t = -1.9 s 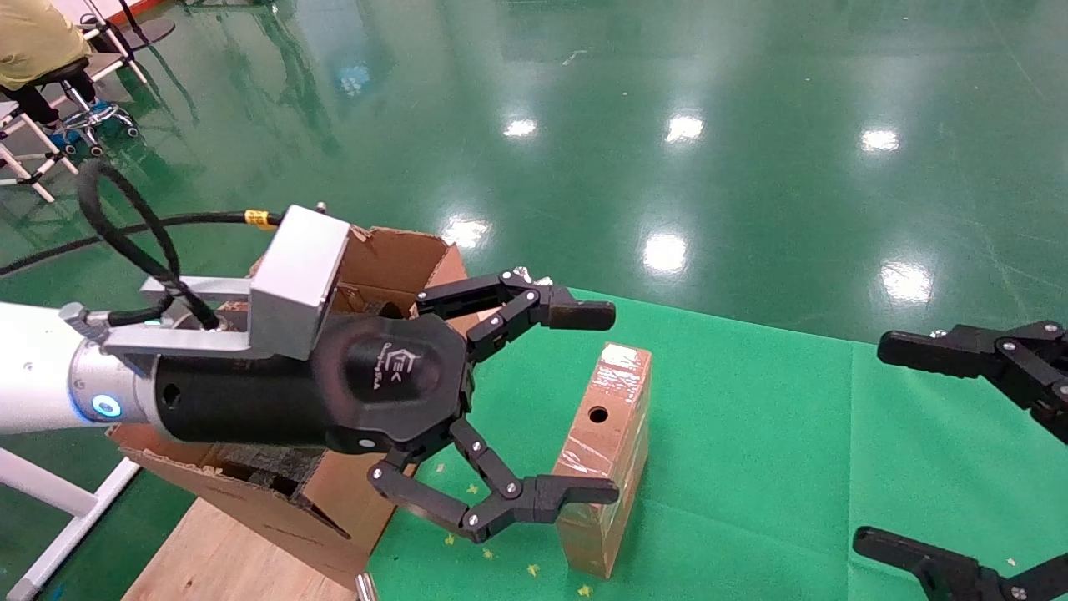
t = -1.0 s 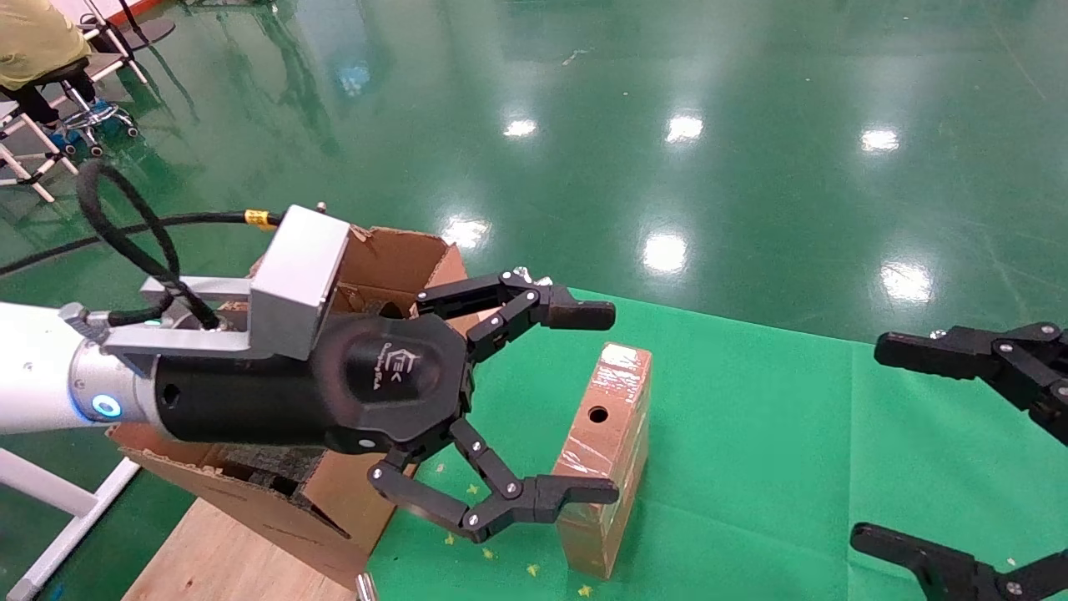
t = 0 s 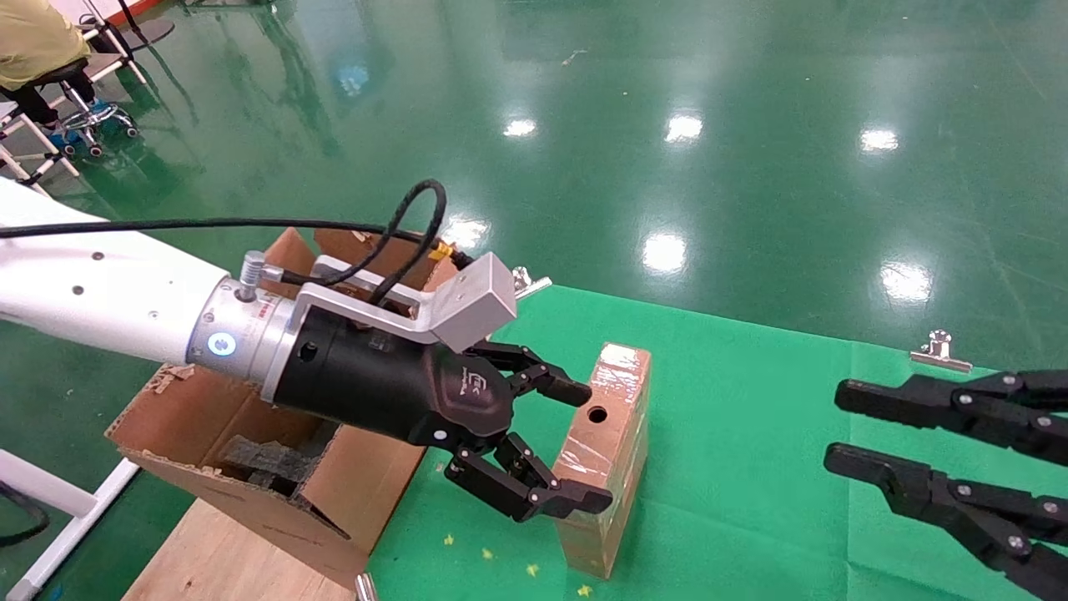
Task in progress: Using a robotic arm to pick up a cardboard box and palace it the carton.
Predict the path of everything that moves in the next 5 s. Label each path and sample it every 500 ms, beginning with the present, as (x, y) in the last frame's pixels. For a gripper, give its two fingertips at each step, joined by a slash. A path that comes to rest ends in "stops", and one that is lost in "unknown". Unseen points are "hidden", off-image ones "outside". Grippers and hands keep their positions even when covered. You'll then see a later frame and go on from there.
small taped cardboard box: (601, 459) (601, 459) (601, 459) (601, 459) (601, 459) (601, 459) (601, 459) (609, 474) (587, 326) (404, 122) (272, 201)
robot's left gripper: (606, 529)/(601, 427) (608, 510)/(592, 425) (620, 486)/(588, 418) (639, 484)/(593, 425) (664, 493)/(609, 436) (663, 488)/(608, 432) (661, 486)/(615, 439) (650, 476)/(627, 453) (603, 308)/(591, 300) (410, 123)/(400, 118) (256, 190)/(247, 186)
robot's right gripper: outside (1061, 599)/(1063, 575) (1061, 592)/(1062, 581) (1061, 592)/(1062, 581) (1061, 592)/(1062, 580) outside/(1066, 566) outside outside outside stops

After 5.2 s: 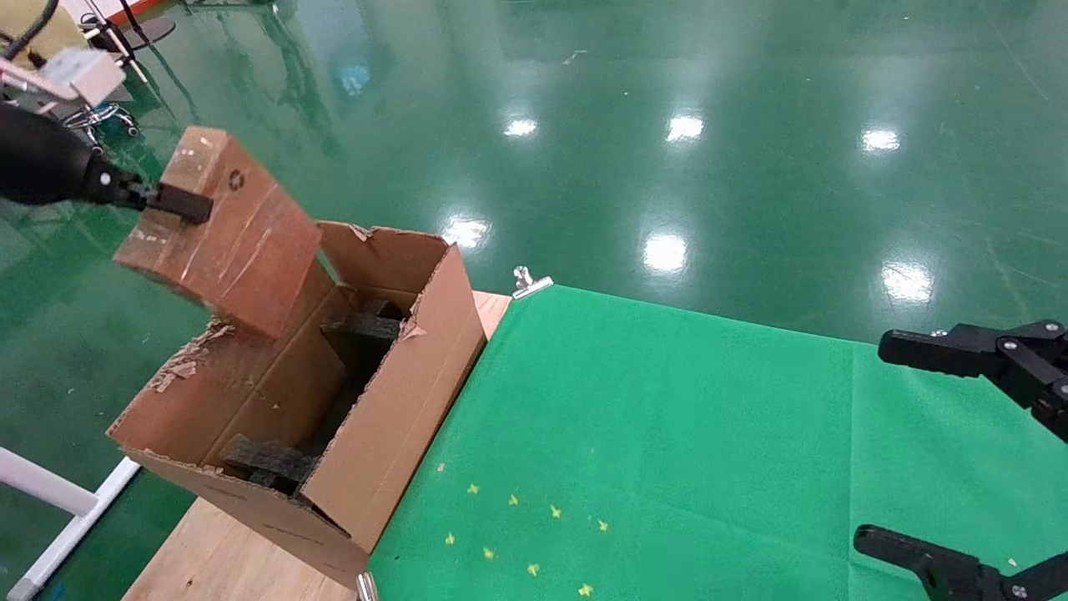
small taped cardboard box: (219, 232) (214, 252) (239, 302) (232, 336) (243, 353) (255, 369) (266, 380) (273, 389) (275, 392) (286, 395) (309, 412)
robot's left gripper: (232, 215)/(222, 212) (228, 242)/(219, 239) (242, 291)/(233, 288) (239, 327)/(231, 323) (244, 346)/(236, 343) (256, 365)/(248, 362) (268, 380)/(260, 377) (280, 392)/(273, 390) (281, 393)/(274, 390) (281, 386)/(263, 380) (306, 343)/(269, 333)

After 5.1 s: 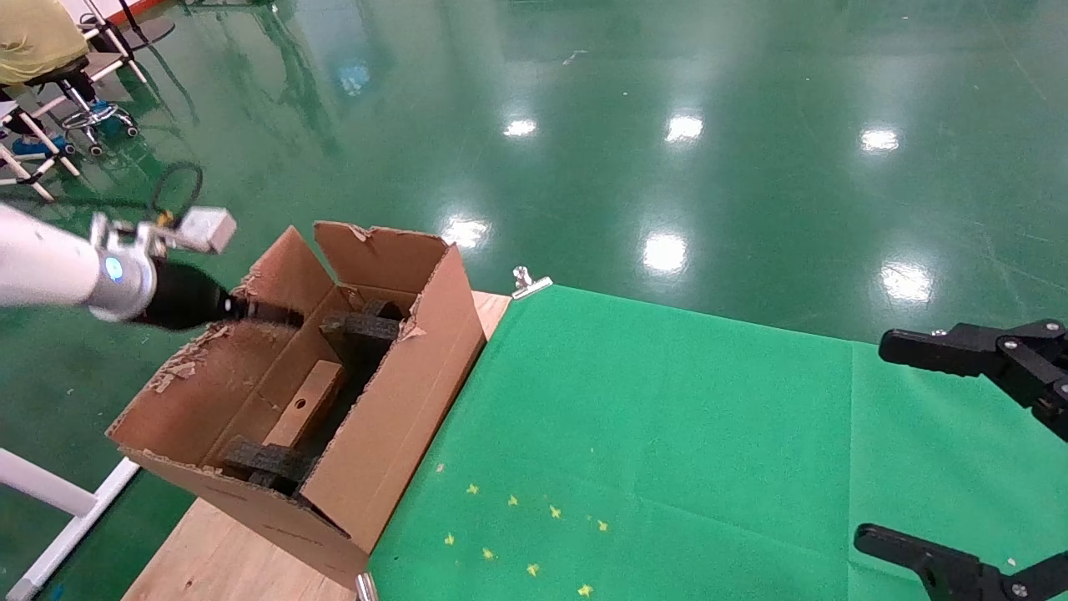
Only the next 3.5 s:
robot's left gripper: (314, 324)/(273, 314) (390, 211)/(346, 211) (477, 178)/(440, 192) (512, 204)/(477, 205) (560, 263)/(531, 234) (591, 340)/(573, 271) (608, 454)/(605, 330) (611, 553)/(619, 385)

